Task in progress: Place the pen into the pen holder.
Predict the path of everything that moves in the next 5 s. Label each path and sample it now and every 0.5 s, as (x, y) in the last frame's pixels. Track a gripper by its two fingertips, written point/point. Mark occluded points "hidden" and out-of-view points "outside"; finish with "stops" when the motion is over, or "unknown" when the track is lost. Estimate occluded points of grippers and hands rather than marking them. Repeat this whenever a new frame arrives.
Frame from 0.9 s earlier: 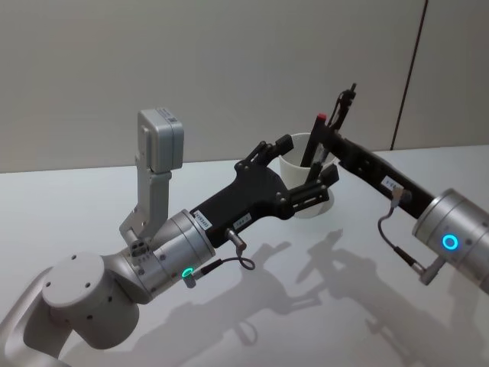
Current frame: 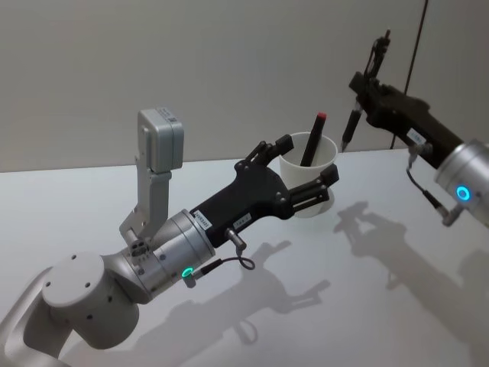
black pen: (365, 91) (345, 88) (314, 115) (294, 160) stops
robot's left gripper: (293, 143)/(336, 173) (293, 143)/(336, 173) (293, 143)/(336, 173) (293, 143)/(336, 173) (293, 143)/(336, 173) (293, 143)/(336, 173) (293, 143)/(336, 173) (292, 143)/(335, 173) (269, 143)/(314, 170) (239, 138)/(286, 164) (208, 130)/(257, 155)
robot's right gripper: (357, 77)/(364, 78) (337, 77)/(344, 75) (304, 100)/(311, 97) (281, 115)/(294, 109) (266, 124)/(297, 108) (278, 109)/(321, 90) (317, 94)/(363, 78) (348, 95)/(397, 81) (359, 125)/(409, 110) (373, 158)/(424, 142) (377, 169)/(428, 153)

